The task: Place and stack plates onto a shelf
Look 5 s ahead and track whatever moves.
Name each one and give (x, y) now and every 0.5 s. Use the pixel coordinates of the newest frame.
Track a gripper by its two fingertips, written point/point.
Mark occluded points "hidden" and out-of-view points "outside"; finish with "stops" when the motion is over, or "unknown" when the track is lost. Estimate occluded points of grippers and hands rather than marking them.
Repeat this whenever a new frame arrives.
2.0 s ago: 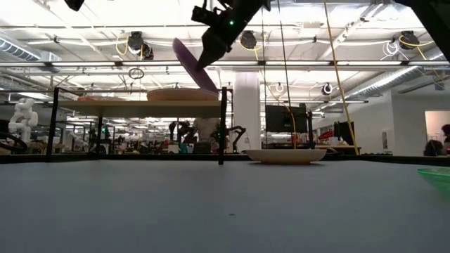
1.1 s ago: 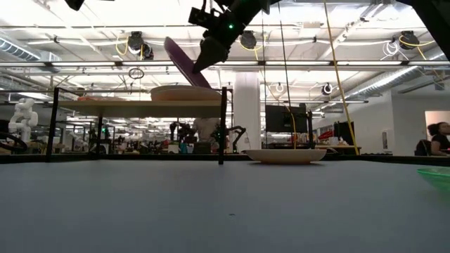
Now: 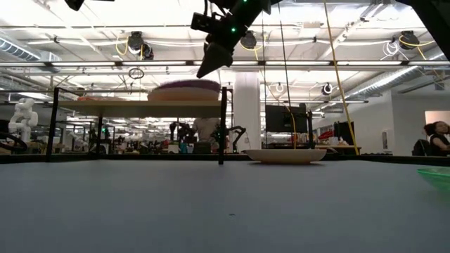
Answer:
robot's left gripper: outside outside (120, 4)/outside (120, 4)/(118, 0) (120, 4)/(118, 0) (123, 6)/(122, 2) (130, 8)/(128, 3) (133, 18)/(132, 14) stops
robot's right gripper: (200, 76)/(200, 75) (196, 73)/(196, 72) (207, 70)/(207, 69) (239, 42)/(238, 43) (291, 9)/(288, 13) outside outside outside outside outside outside

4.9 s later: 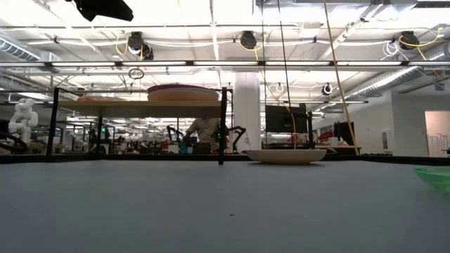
translucent green plate: (436, 178) (438, 158) (400, 116) (351, 69) (302, 22) (274, 23) (255, 34) (253, 37) (251, 39) (250, 41) (247, 40)
robot's left gripper: (134, 18)/(132, 14) (134, 18)/(132, 15) (134, 18)/(132, 15) (131, 14)/(128, 10) outside outside outside (180, 4)/(158, 13) (198, 40)/(182, 52) (188, 44)/(178, 50) (185, 49)/(183, 50)
robot's right gripper: outside outside outside outside outside outside (328, 6)/(328, 6) (316, 13)/(316, 13) stops

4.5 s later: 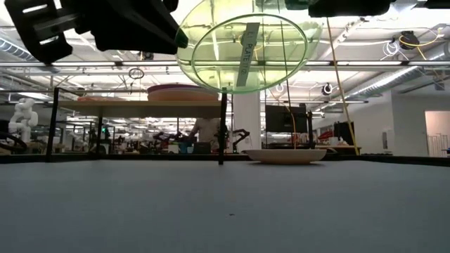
translucent green plate: (250, 41) (247, 40) (243, 40) (238, 41) (222, 22) (201, 12) (186, 12) (174, 14) (155, 24) (129, 49) (122, 63)
robot's left gripper: (188, 44)/(178, 50) (185, 49)/(183, 50) (184, 45)/(183, 45) (184, 43)/(184, 43) (187, 5)/(187, 5) outside outside outside (149, 12)/(149, 12) (129, 38)/(129, 38) (122, 52)/(122, 52)
robot's right gripper: (315, 12)/(315, 12) (315, 10)/(315, 10) outside outside/(267, 8) outside outside outside outside stops

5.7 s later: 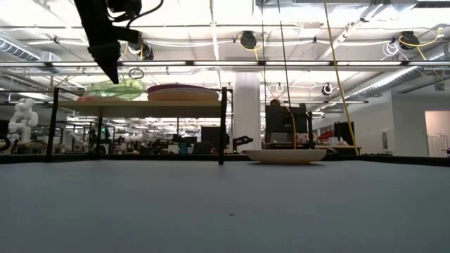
translucent green plate: (115, 90) (113, 91) (112, 91) (109, 94) (109, 96) stops
robot's left gripper: (117, 83)/(117, 83) (115, 85)/(115, 85) (114, 85)/(114, 85) (110, 86)/(110, 87) (111, 86)/(112, 87) (127, 83)/(129, 83) (158, 58)/(159, 56) (169, 59)/(170, 57) (154, 70)/(154, 67) (146, 79)/(145, 76) (146, 79)/(145, 75)
robot's right gripper: outside outside outside outside outside outside (299, 50)/(293, 48) (293, 87)/(290, 86) (288, 129)/(286, 125) (289, 151)/(287, 148) (289, 150)/(289, 150)

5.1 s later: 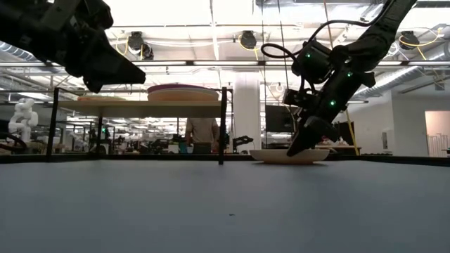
beige plate: (289, 156) (289, 154) (289, 144) (288, 100) (274, 72) (261, 43) (233, 35) (209, 47) (196, 61) (191, 72) (189, 80)
robot's left gripper: (146, 79)/(145, 75) (145, 77)/(144, 73) (146, 74)/(145, 71) (146, 74)/(145, 71) (151, 64)/(149, 61) (164, 45)/(162, 43) (150, 43)/(148, 41) (147, 46)/(145, 44) stops
robot's right gripper: (289, 151)/(289, 150) (290, 151)/(289, 150) (289, 142)/(289, 141) (284, 96)/(284, 96) (268, 62)/(268, 62) (257, 36)/(257, 36) (230, 27)/(230, 27) (204, 38)/(204, 38) (188, 51)/(188, 51) (186, 62)/(186, 62) (186, 75)/(186, 75)

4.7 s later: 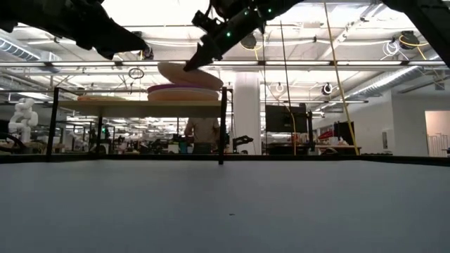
beige plate: (190, 77) (188, 82) (186, 84) (184, 85) stops
robot's left gripper: (146, 45)/(144, 43) (146, 46)/(144, 44) (146, 46)/(144, 44) (145, 49)/(143, 46) (145, 47)/(143, 44) (146, 41)/(144, 38) (144, 33)/(143, 32) (141, 49)/(141, 49) (126, 67)/(126, 67) (118, 67)/(118, 67) (117, 72)/(117, 72)
robot's right gripper: (186, 68)/(186, 68) (186, 74)/(186, 74) (184, 73)/(185, 73) (191, 67)/(192, 66) (198, 43)/(198, 43) (239, 22)/(239, 22) (281, 39)/(281, 39) (298, 60)/(298, 60) (314, 83)/(314, 83) (320, 84)/(320, 84) (326, 88)/(326, 88)

